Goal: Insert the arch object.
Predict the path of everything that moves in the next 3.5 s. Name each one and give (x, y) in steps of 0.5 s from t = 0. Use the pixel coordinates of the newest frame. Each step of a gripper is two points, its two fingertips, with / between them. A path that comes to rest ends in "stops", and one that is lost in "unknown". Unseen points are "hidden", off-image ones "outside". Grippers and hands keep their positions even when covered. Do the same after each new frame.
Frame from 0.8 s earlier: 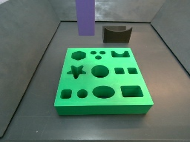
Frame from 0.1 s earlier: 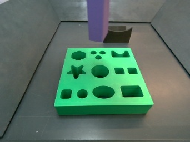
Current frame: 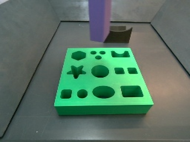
purple arch block: (100, 16) (111, 16) (122, 16) (132, 18) (135, 21) (131, 26) (127, 30) (123, 34)
robot gripper: outside outside outside (140, 7)/(133, 2) (142, 14)/(138, 8) (136, 20)/(133, 14) (131, 26)/(128, 21) (126, 31)/(125, 26)

